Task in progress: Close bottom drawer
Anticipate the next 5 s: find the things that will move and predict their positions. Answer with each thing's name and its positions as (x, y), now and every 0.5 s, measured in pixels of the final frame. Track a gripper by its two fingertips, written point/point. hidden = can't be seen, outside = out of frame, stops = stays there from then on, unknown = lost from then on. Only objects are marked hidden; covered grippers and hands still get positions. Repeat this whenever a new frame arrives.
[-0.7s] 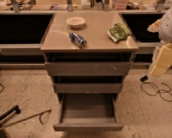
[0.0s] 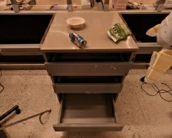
robot gripper with yellow fingers: (146, 33)/(149, 81) (137, 50)/(137, 95) (124, 71)/(123, 112) (114, 86)/(112, 124) (114, 87)/(111, 125) (105, 104)/(101, 135) (98, 116)/(93, 137) (93, 123)/(89, 137) (92, 126)/(88, 137) (89, 130)/(85, 137) (86, 133)/(82, 137)

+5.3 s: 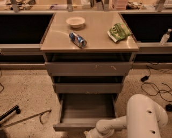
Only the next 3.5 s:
gray cabinet drawer: (88, 111) (88, 111) (88, 104) (88, 103) (88, 98) (88, 97) (88, 93) (88, 93)
robot gripper with yellow fingers: (84, 132)/(80, 137) (86, 130)/(82, 137) (89, 121)/(85, 137) (90, 119)/(85, 137) (91, 112)/(85, 132) (92, 109)/(86, 129) (94, 103)/(88, 120) (93, 101)/(87, 118)

